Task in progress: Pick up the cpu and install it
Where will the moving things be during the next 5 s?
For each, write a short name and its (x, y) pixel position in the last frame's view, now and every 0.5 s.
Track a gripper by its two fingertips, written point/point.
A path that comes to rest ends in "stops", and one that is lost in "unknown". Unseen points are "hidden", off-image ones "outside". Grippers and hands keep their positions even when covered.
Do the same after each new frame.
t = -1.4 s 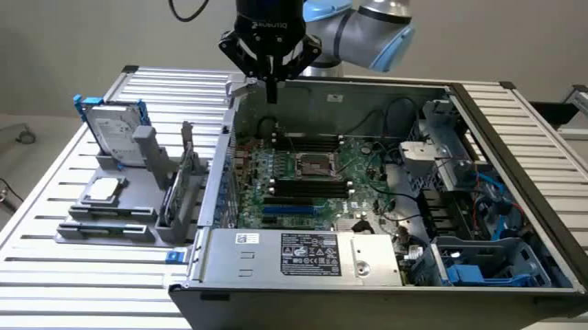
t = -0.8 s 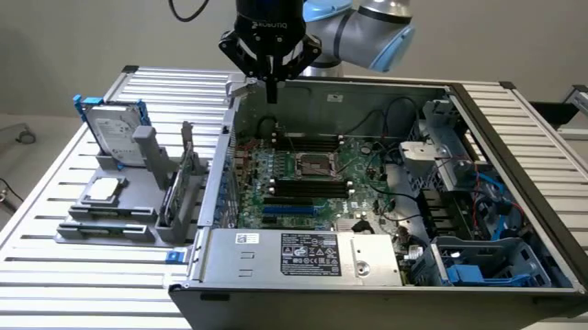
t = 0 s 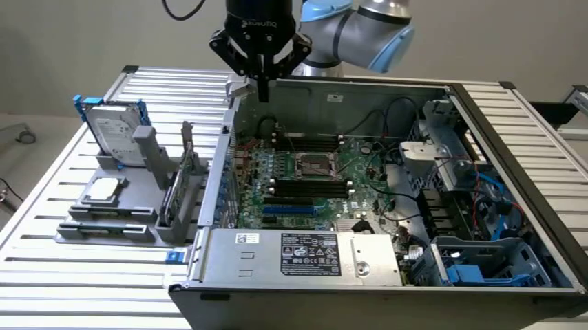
gripper: (266, 100)/(266, 100) (251, 97)/(250, 97) (236, 97)/(236, 97) (221, 100)/(221, 100) (206, 103)/(206, 103) (192, 106)/(191, 106) (178, 108)/(177, 108) (163, 111)/(163, 111) (150, 114)/(149, 114) (136, 116)/(135, 116) (122, 119)/(122, 119)

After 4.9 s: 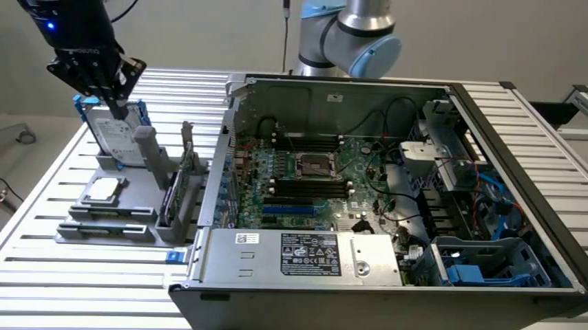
gripper: (125, 118)/(124, 118) (111, 121)/(111, 121) (98, 123)/(97, 123) (86, 125)/(86, 125) (86, 125)/(86, 124) (86, 125)/(86, 124) (87, 125)/(85, 125) (94, 125)/(79, 124) (99, 124)/(71, 123) (101, 127)/(67, 125) (99, 131)/(66, 130)

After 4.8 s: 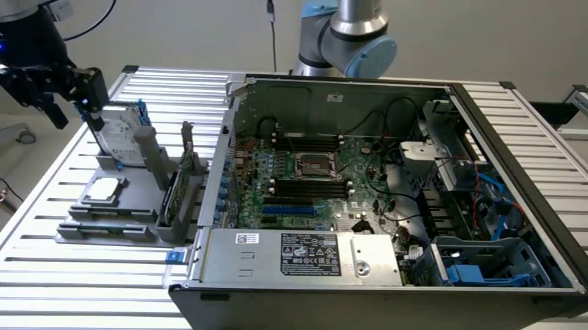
gripper: (100, 130)/(66, 128) (99, 134)/(65, 132) (98, 138)/(65, 136) (100, 142)/(68, 140) (102, 147)/(70, 145) (104, 153)/(72, 151) (106, 159)/(74, 158) (107, 166)/(76, 165) (109, 171)/(77, 169) (110, 174)/(79, 172) (111, 175)/(80, 174)

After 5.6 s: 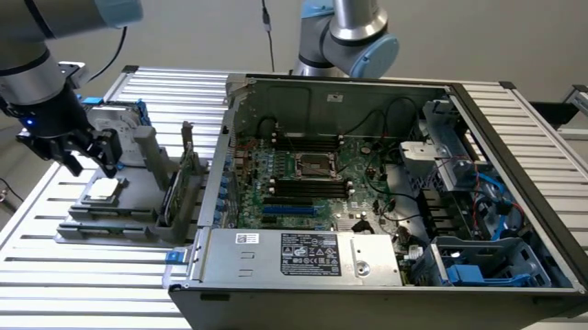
gripper: (113, 177)/(82, 175) (116, 179)/(84, 178) (116, 182)/(85, 180) (117, 184)/(86, 182) (117, 185)/(86, 184) (118, 187)/(87, 186) (119, 189)/(88, 188) stops

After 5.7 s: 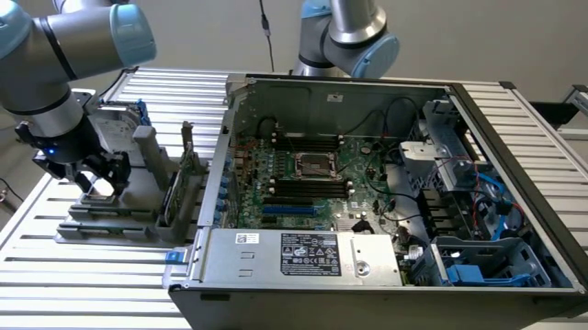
square silver CPU: (103, 189) (103, 189) (103, 189) (103, 189) (103, 189) (103, 189) (100, 184) (97, 177) (93, 168) (91, 159) (92, 148)
gripper: (121, 193)/(91, 191) (121, 193)/(91, 192) (121, 193)/(90, 192) (121, 193)/(90, 192) (118, 193)/(93, 192) (118, 193)/(94, 192) (116, 190)/(92, 189) (112, 183)/(86, 182) (108, 175)/(81, 173) (106, 166)/(79, 164) (105, 156)/(77, 154)

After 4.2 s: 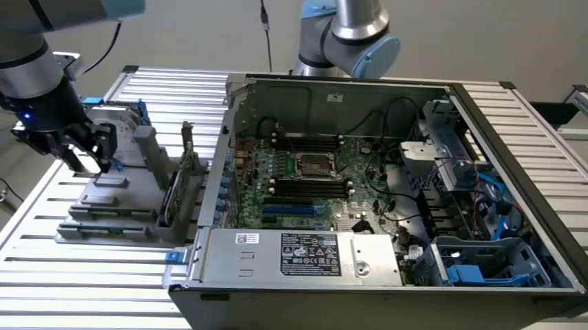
square silver CPU: (91, 165) (92, 154) (92, 143) (93, 133) (94, 122) (106, 119) (117, 116) (129, 113) (141, 110) (155, 108) (170, 106)
gripper: (107, 171)/(80, 170) (105, 162)/(78, 160) (105, 151)/(77, 150) (107, 140)/(78, 138) (111, 129)/(81, 127) (118, 121)/(88, 119) (130, 117)/(99, 115) (144, 115)/(113, 113) (158, 114)/(128, 112) (173, 112)/(143, 110) (188, 111)/(157, 109)

